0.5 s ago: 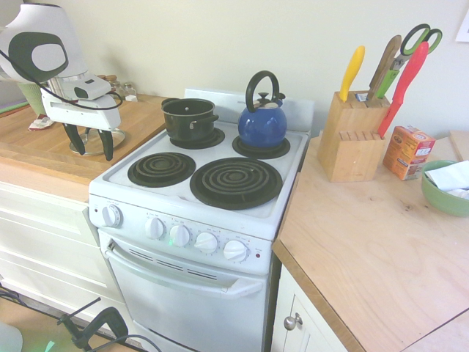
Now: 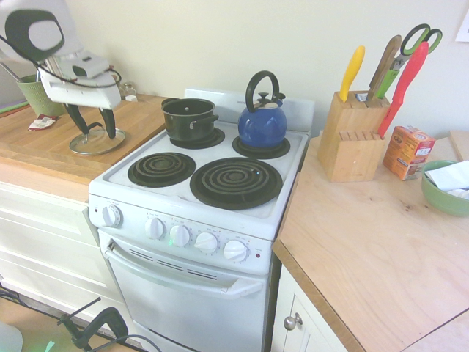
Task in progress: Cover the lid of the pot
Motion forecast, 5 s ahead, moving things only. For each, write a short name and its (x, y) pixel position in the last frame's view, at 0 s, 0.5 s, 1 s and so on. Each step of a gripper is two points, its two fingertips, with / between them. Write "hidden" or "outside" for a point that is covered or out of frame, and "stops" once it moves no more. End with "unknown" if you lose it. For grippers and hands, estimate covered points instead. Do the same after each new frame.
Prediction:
glass pot lid: (97, 141) (97, 141) (97, 141) (97, 141) (98, 141) (99, 141) (109, 125) (140, 90) (180, 91) (188, 101) (188, 105)
gripper: (109, 129)/(85, 125) (97, 121)/(76, 118) (106, 133)/(86, 130) (106, 133)/(89, 129) (103, 131)/(94, 129) (100, 130)/(98, 130) (106, 116)/(106, 116) (143, 71)/(142, 71) (185, 82)/(185, 82) (193, 93)/(193, 93) (188, 92)/(188, 92)

